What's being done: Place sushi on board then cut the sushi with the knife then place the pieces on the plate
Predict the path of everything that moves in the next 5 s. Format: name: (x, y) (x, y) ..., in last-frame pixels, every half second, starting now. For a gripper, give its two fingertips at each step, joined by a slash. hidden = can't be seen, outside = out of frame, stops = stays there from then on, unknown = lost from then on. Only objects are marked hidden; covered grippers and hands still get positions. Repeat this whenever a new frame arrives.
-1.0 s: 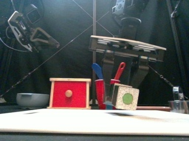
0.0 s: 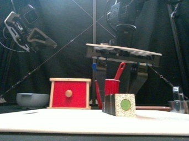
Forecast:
left gripper: (56, 45)/(55, 47) (56, 46)/(55, 48) (57, 47)/(55, 49) (57, 48)/(56, 50) (58, 49)/(56, 50) (58, 50)/(56, 51) (58, 50)/(56, 51) (58, 51)/(56, 52) (57, 52)/(55, 54) (56, 54)/(54, 55) (55, 55)/(54, 56)
right gripper: (103, 110)/(128, 108) (106, 85)/(125, 86) (109, 60)/(122, 64) (113, 46)/(121, 52) (118, 47)/(123, 52) (120, 50)/(122, 54) (118, 60)/(120, 61) (118, 66)/(120, 66) (118, 71)/(120, 71) (117, 75)/(119, 75) (117, 78)/(119, 77)

